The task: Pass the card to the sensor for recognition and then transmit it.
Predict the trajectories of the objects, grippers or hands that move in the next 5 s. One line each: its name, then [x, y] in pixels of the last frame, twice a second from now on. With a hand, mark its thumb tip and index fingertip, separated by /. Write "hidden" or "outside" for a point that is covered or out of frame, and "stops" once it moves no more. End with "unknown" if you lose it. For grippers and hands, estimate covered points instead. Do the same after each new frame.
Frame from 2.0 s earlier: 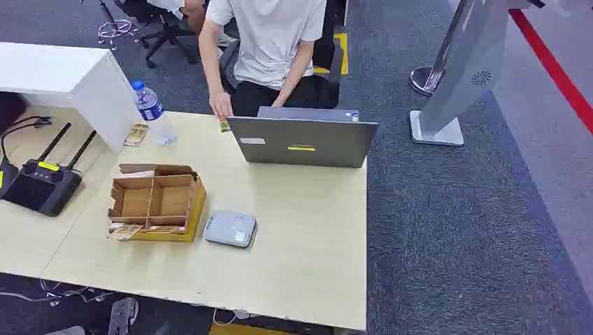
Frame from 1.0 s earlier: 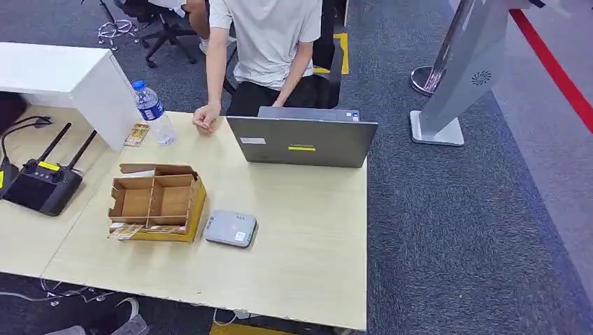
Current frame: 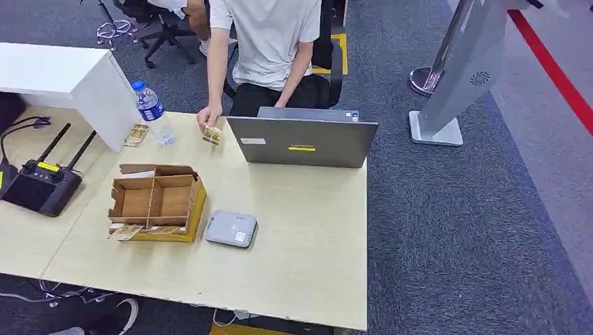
gold printed card: [212, 135] [214, 135] [212, 138] [219, 133] [203, 123] [205, 129] [202, 130] [123, 99] [108, 104] [135, 51] [180, 35]
robot hand: outside outside outside outside outside outside outside [47, 185]/[3, 163] [63, 132]/[31, 76] [128, 60]/[112, 37] [182, 37]/[174, 23]
human hand on the left: [210, 126]/[204, 130] [210, 125]/[204, 130] [209, 124]/[205, 130] [211, 121]/[208, 129] [202, 118]/[196, 121] [200, 119]/[195, 122] [197, 119]/[193, 123] [121, 94]/[118, 105] [105, 98]/[105, 109] [130, 52]/[132, 61] [204, 72]/[201, 79]

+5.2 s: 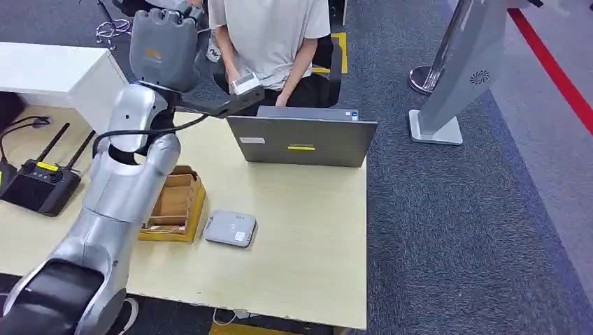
gold printed card: [200, 31] [244, 143] [251, 205] hidden hidden hidden [142, 48] [165, 76] [194, 111] [211, 131] [211, 132]
robot hand: [203, 32]/[196, 20] [238, 148]/[241, 139] [252, 209]/[257, 199] [246, 221]/[251, 212] [242, 224]/[246, 215] [207, 168]/[208, 157] [152, 73]/[147, 59] [153, 118]/[150, 93] [167, 199]/[169, 158] [167, 250]/[169, 199] [156, 246]/[153, 193]
human hand on the left: [238, 87]/[233, 93] [254, 86]/[245, 90] [243, 86]/[231, 88] [233, 87]/[222, 89] [248, 82]/[240, 91] [253, 86]/[245, 96] [251, 95]/[240, 102] [253, 98]/[241, 104] [255, 99]/[244, 104] [254, 100]/[245, 104] [246, 93]/[238, 100]
human hand on the right: [274, 107]/[275, 114] [258, 65]/[254, 81] outside outside outside outside [135, 35]/[142, 52] [162, 64]/[168, 77] [194, 101]/[202, 107] [214, 123]/[221, 126] [213, 123]/[221, 126]

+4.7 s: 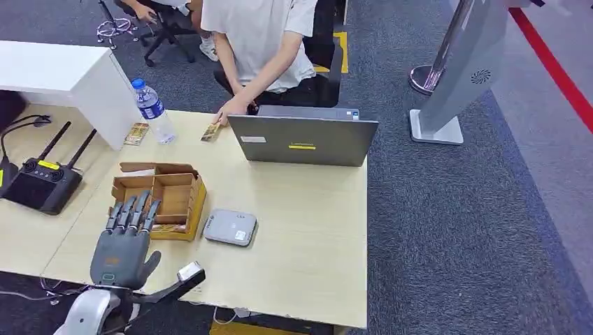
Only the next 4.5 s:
gold printed card: [164, 229] [164, 229] [164, 229] [164, 228] [165, 224] [153, 202] [113, 140] [104, 111] [180, 99] [234, 89]
robot hand: [158, 253]/[157, 200] [155, 242]/[151, 188] [161, 241]/[158, 192] [161, 236]/[159, 199] [157, 230]/[156, 211] [140, 207]/[138, 200] [103, 147]/[100, 140] [93, 120]/[88, 101] [78, 155]/[44, 105] outside
human hand on the left: [253, 100]/[244, 104] [242, 89]/[233, 97] [214, 72]/[225, 85] [213, 77]/[226, 90] [215, 86]/[230, 98] [216, 90]/[232, 102] [216, 91]/[229, 103] [214, 90]/[228, 104] stops
human hand on the right: [213, 122]/[221, 126] [213, 123]/[221, 126] [213, 124]/[219, 127] [214, 123]/[217, 129] [205, 125]/[206, 137] [197, 121]/[193, 146] [159, 91]/[149, 129] [112, 95]/[109, 118] [177, 94]/[180, 105] [230, 86]/[230, 94]

